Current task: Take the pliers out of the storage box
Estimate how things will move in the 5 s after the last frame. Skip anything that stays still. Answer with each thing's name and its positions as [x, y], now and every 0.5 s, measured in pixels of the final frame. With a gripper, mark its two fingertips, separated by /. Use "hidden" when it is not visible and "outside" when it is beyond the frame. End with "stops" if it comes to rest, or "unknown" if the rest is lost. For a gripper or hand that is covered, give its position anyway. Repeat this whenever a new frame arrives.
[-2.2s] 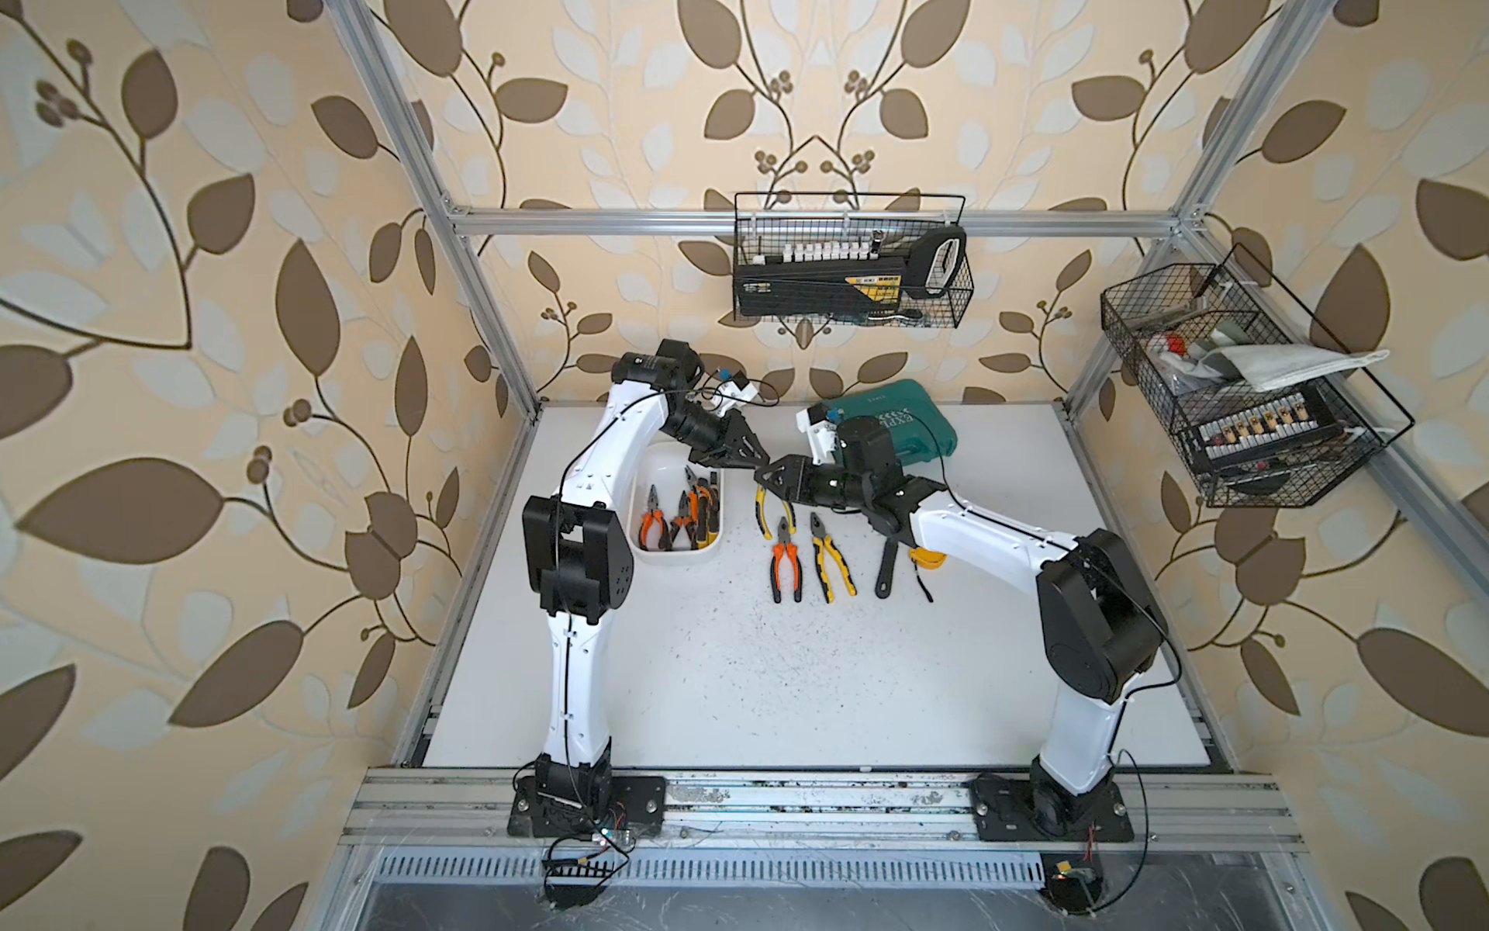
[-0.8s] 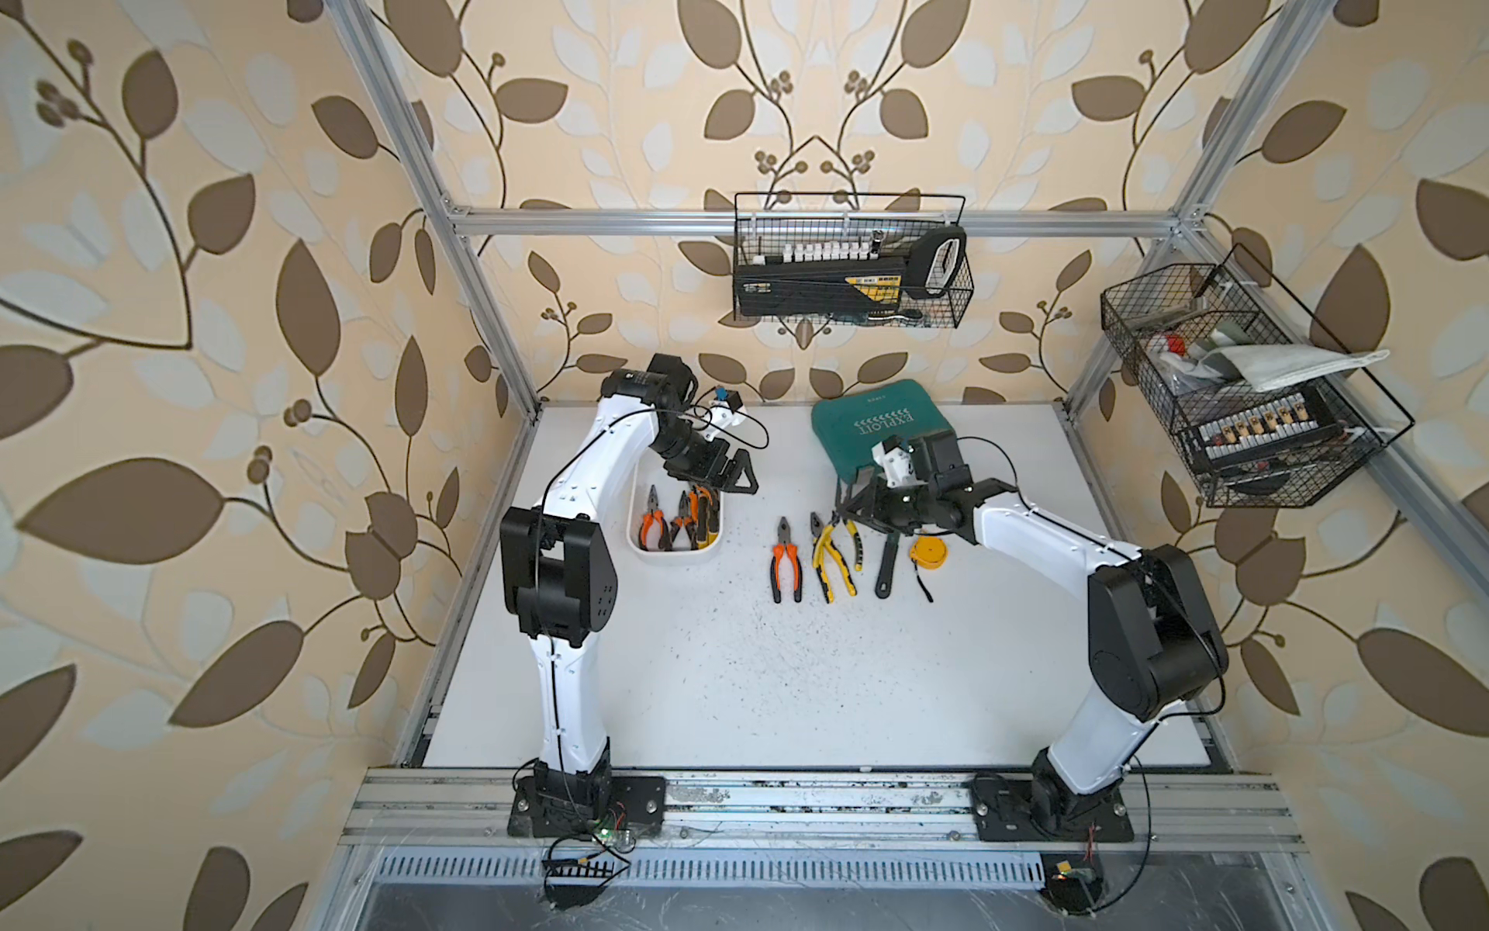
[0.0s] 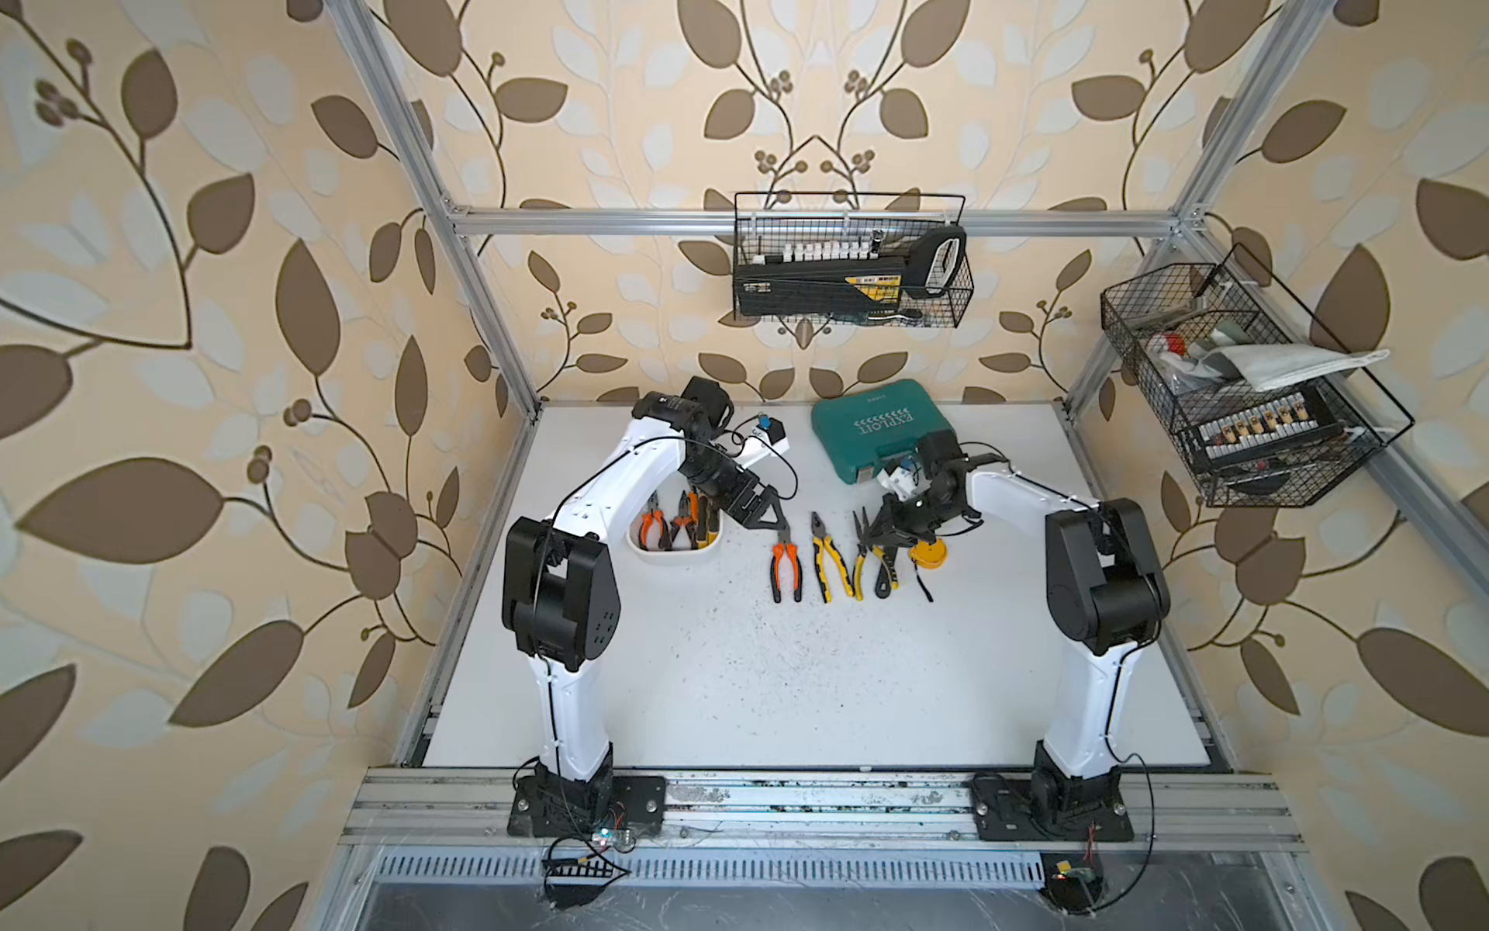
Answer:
small yellow and black pliers: [870, 549] [849, 555] stops
green and black wrench: [891, 545] [891, 545] [891, 545] [891, 545] [905, 545] [930, 542] stops
yellow tape measure: [928, 552] [928, 552] [928, 552] [928, 552] [939, 550] [959, 545] [963, 542] hidden hidden hidden hidden
robot's left gripper: [749, 501]/[782, 526] [747, 501]/[781, 525] [745, 500]/[778, 525] [736, 497]/[770, 521] [725, 492]/[760, 514] [718, 490]/[754, 511] [647, 472]/[696, 480] [664, 476]/[694, 469] [675, 485]/[697, 476] [688, 484]/[706, 475] [701, 481]/[708, 476]
robot's right gripper: [865, 540]/[870, 541] [840, 546]/[845, 547] [834, 543]/[839, 545] [827, 536]/[849, 547] [852, 545]/[892, 556] [885, 546]/[926, 555] [808, 527]/[855, 524] [765, 513]/[809, 505] [763, 518]/[807, 511] stops

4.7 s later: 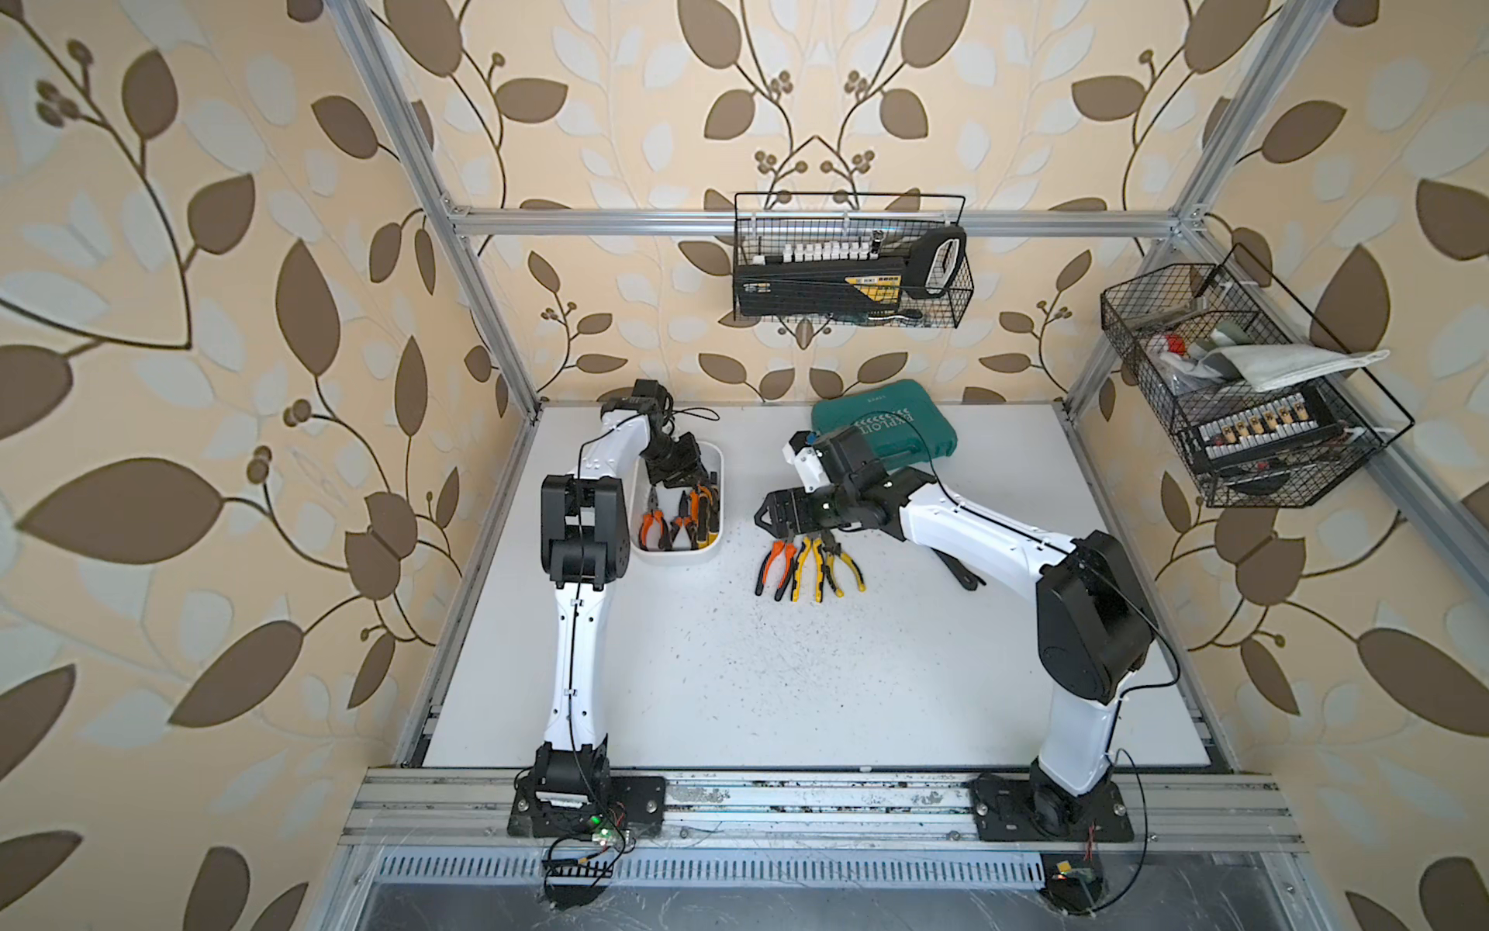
orange long-nose pliers: [698, 505] [697, 504] [689, 494] [685, 482] [703, 484] [713, 483] [721, 490] [790, 512] [868, 538] [882, 558] [890, 567]
robot's left gripper: [694, 483]/[708, 475] [700, 480]/[707, 476] [683, 468]/[690, 464] [677, 461]/[684, 455] [701, 456]/[708, 451] [707, 452]/[714, 447] [710, 455]/[719, 448] [696, 457]/[739, 446] [766, 466]/[798, 480] [798, 518]/[823, 549] [798, 521]/[824, 556]
robot's right gripper: [756, 519]/[800, 513] [757, 521]/[801, 514] [751, 519]/[795, 513] [729, 499]/[770, 501] [700, 466]/[735, 474] [696, 467]/[721, 473] [703, 472]/[713, 475] [774, 513]/[785, 516] [860, 534]/[871, 537] [874, 552]/[885, 555] [868, 552]/[893, 559]

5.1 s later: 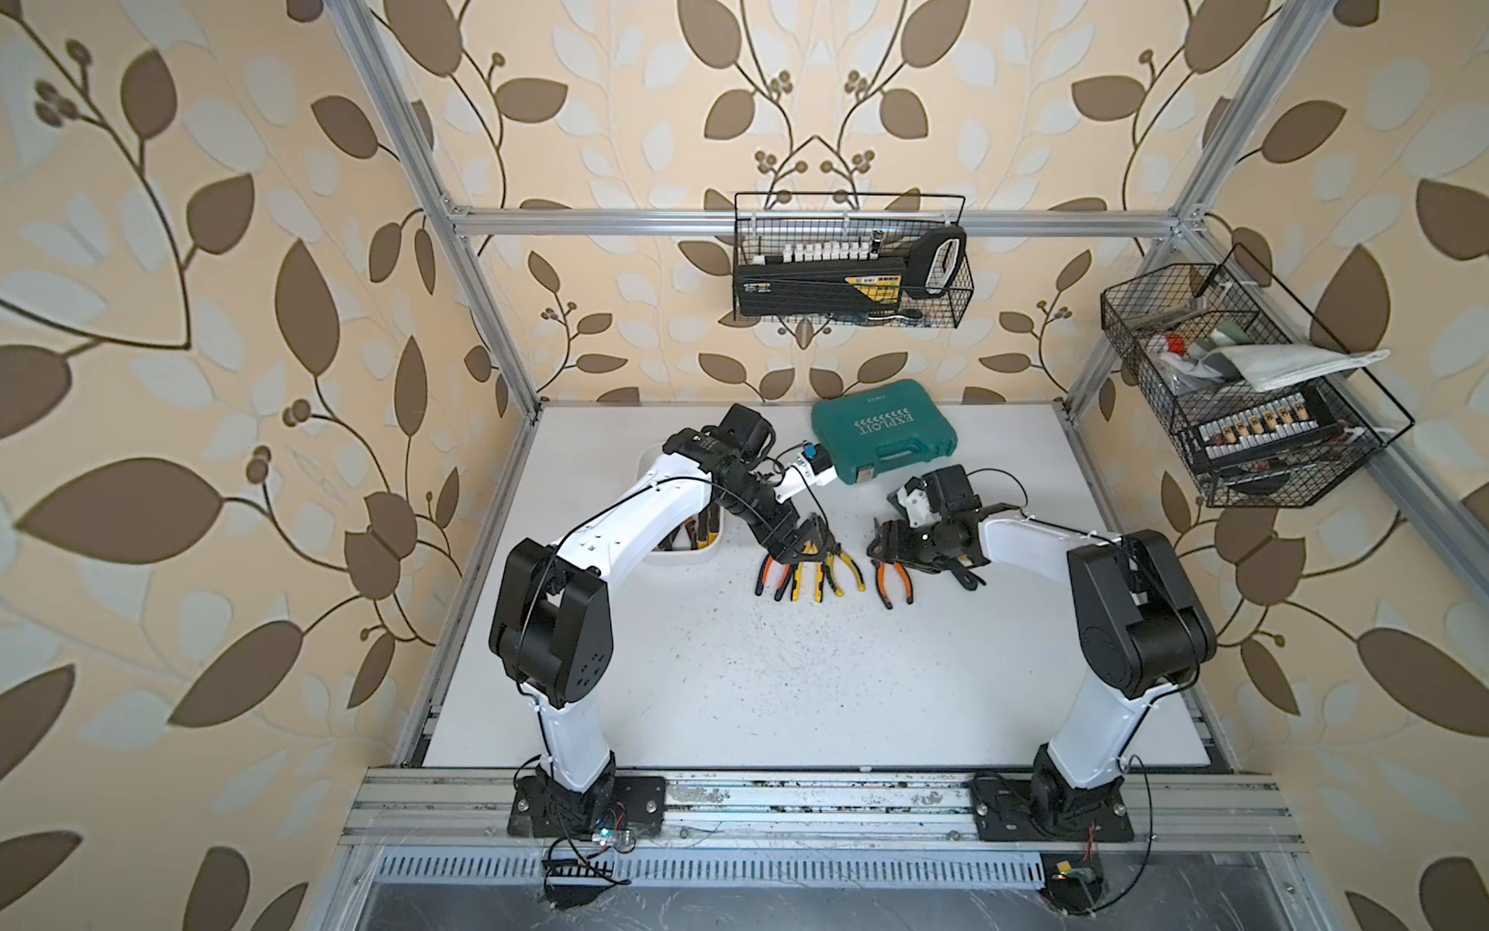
dark grey and orange long-nose pliers: [682, 521] [682, 521] [682, 521] [682, 521] [682, 521] [679, 521] [672, 517] [661, 482] [696, 479] [732, 498] [745, 503]
robot's left gripper: [797, 521]/[823, 556] [753, 497]/[787, 526] [668, 473]/[711, 480] [668, 485]/[692, 487] [675, 504]/[695, 506] [682, 508]/[691, 509] [672, 494]/[681, 495] [661, 447]/[671, 448] [692, 445]/[701, 444] [728, 467]/[736, 463] [731, 465]/[739, 462]
robot's right gripper: [869, 552]/[898, 559] [865, 545]/[911, 550] [780, 519]/[826, 508] [748, 539]/[793, 523] [746, 537]/[790, 521] [744, 536]/[790, 520] [741, 535]/[785, 522] [736, 533]/[780, 521] [716, 507]/[757, 507] [712, 479]/[742, 483] [723, 487]/[732, 489]

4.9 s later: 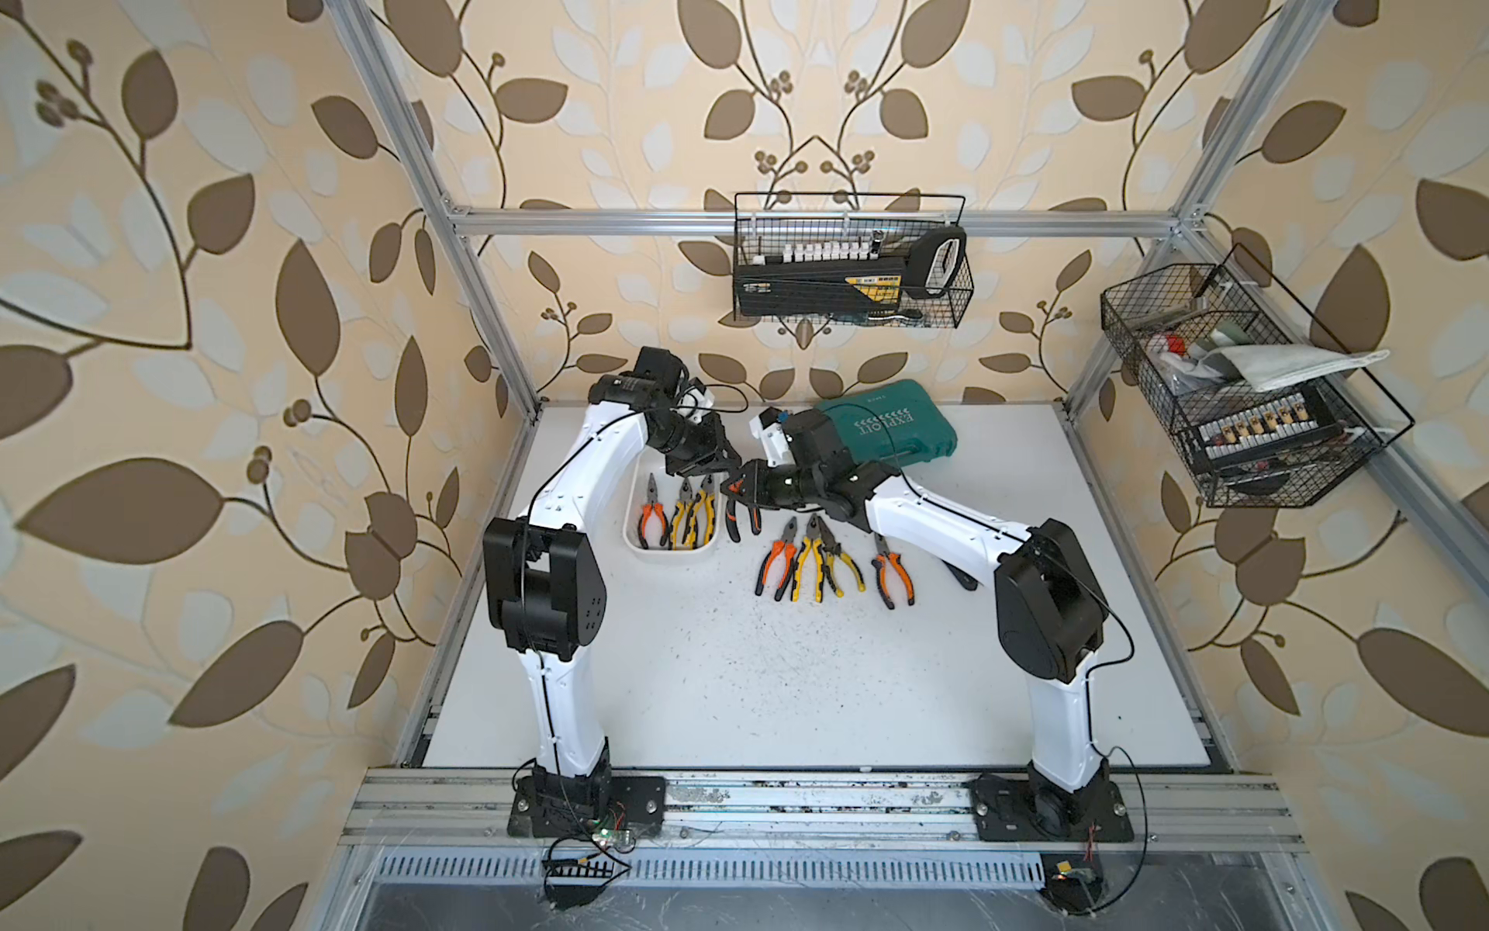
dark grey and orange long-nose pliers: [740, 498] [763, 524] [835, 584] [866, 627] [868, 637] stops
robot's left gripper: [731, 466]/[739, 462] [707, 469]/[754, 456] [740, 484]/[772, 507] [781, 530]/[796, 567] [784, 541]/[798, 580] [768, 544]/[789, 582] [682, 490]/[730, 506] [663, 470]/[693, 473] [671, 491]/[693, 492] stops
robot's right gripper: [722, 487]/[731, 489] [750, 518]/[758, 519] [828, 578]/[838, 579] [854, 625]/[864, 628] [844, 624]/[871, 632] [855, 628]/[891, 635] [803, 579]/[850, 572] [755, 567]/[800, 553] [739, 555]/[784, 541] stops

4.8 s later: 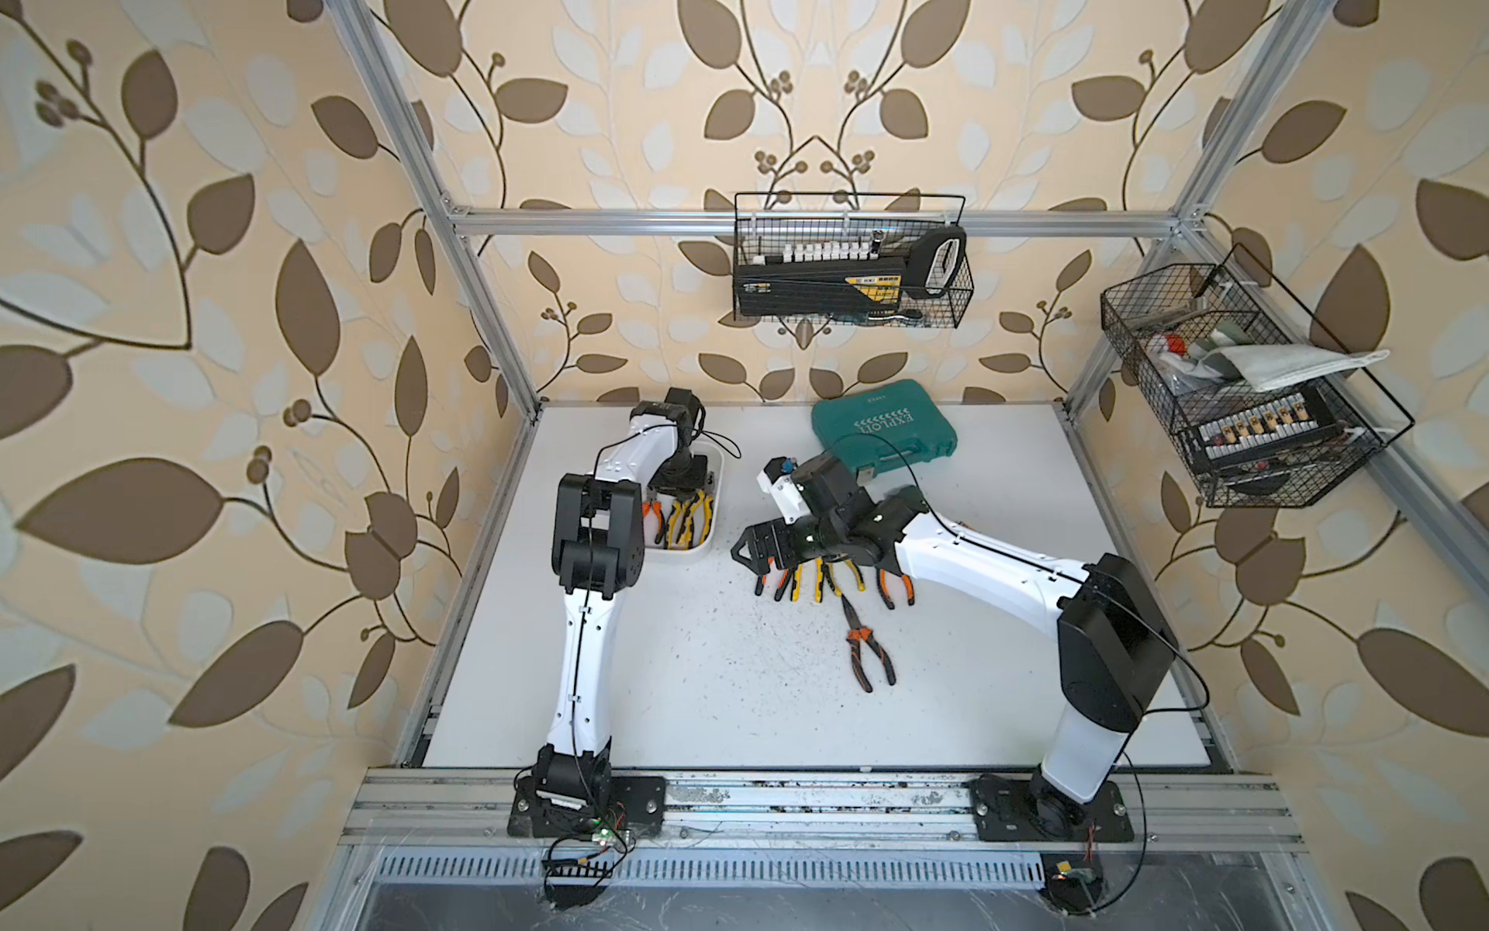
large yellow pliers: [682, 514] [671, 507] [660, 499] [682, 479] [718, 494] [749, 506] [762, 513] [794, 541] [890, 605] [927, 642] [916, 651]
robot's left gripper: [676, 494]/[688, 495] [667, 488]/[678, 489] [655, 459]/[667, 459] [676, 434]/[688, 433] [721, 453]/[732, 449] [733, 461]/[744, 457] [754, 466]/[764, 462] [731, 463]/[777, 460] [770, 504]/[802, 526] [820, 544]/[834, 576] [820, 545]/[833, 578]
robot's right gripper: [733, 554]/[778, 540] [733, 554]/[778, 540] [732, 551]/[776, 540] [733, 521]/[773, 521] [722, 493]/[761, 495] [726, 484]/[753, 486] [742, 487]/[750, 488] [774, 528]/[782, 529] [876, 603]/[885, 604] [909, 631]/[918, 632] [895, 629]/[904, 631]

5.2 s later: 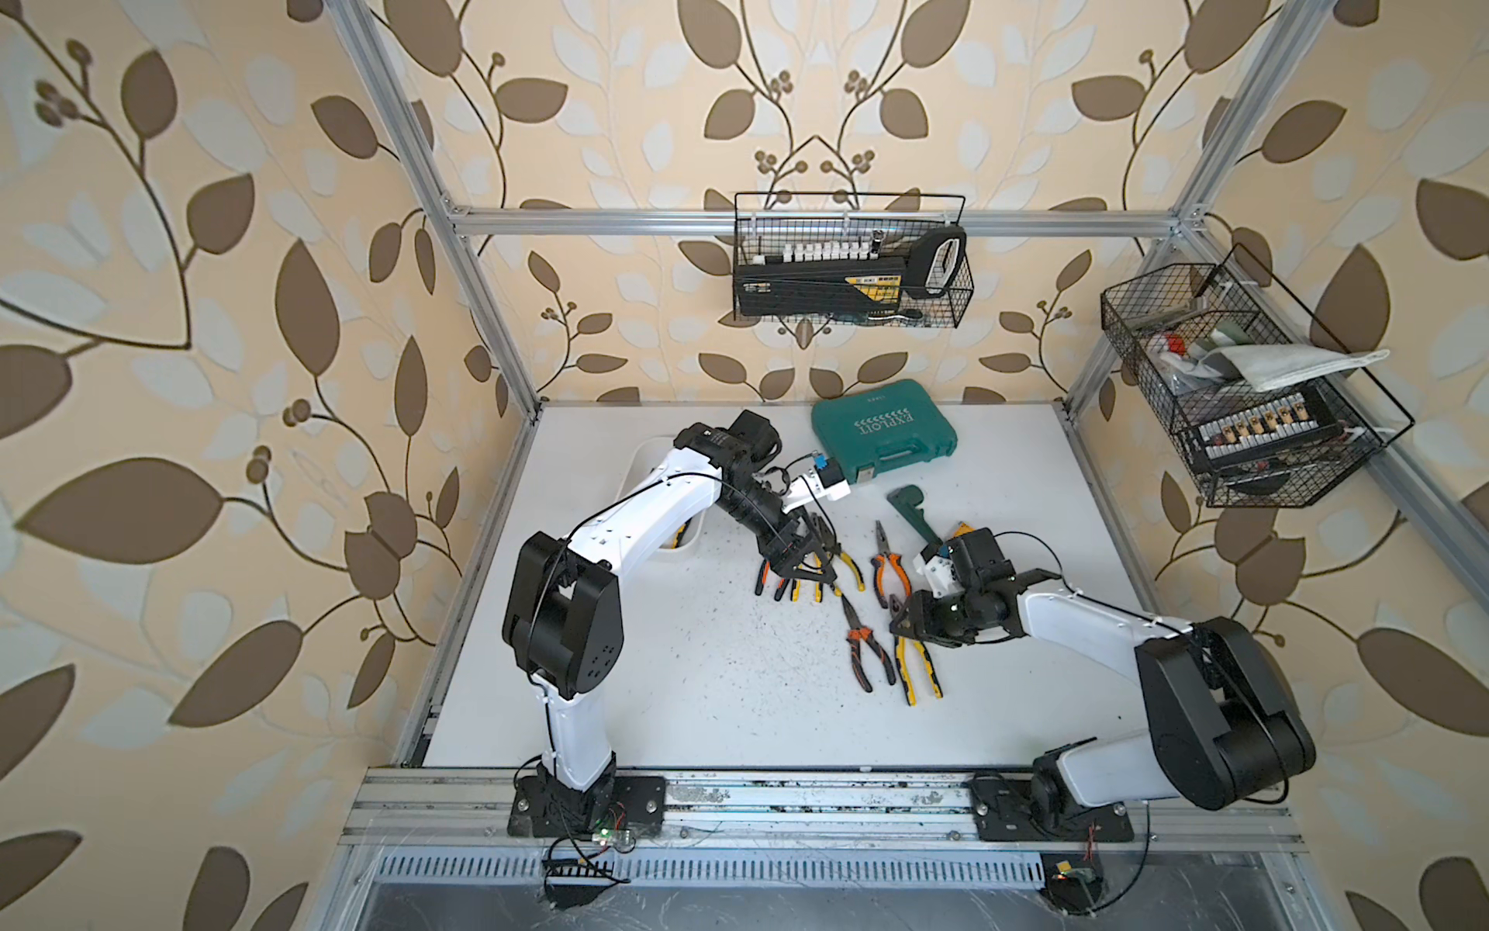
robot's left gripper: [819, 545]/[833, 578] [808, 536]/[824, 569] [694, 474]/[737, 492] [664, 471]/[693, 475] [675, 482]/[697, 487] [680, 487]/[702, 491] [687, 486]/[697, 488] [679, 485]/[690, 487] [668, 458]/[679, 459] [668, 446]/[680, 448] [673, 445]/[685, 447]
robot's right gripper: [891, 629]/[911, 633] [897, 622]/[932, 629] [827, 561]/[874, 555] [747, 557]/[791, 535] [734, 549]/[779, 528] [735, 551]/[779, 530] [735, 553]/[780, 532] [735, 553]/[779, 532] [726, 551]/[771, 535] [720, 546]/[764, 532] [713, 537]/[756, 526]

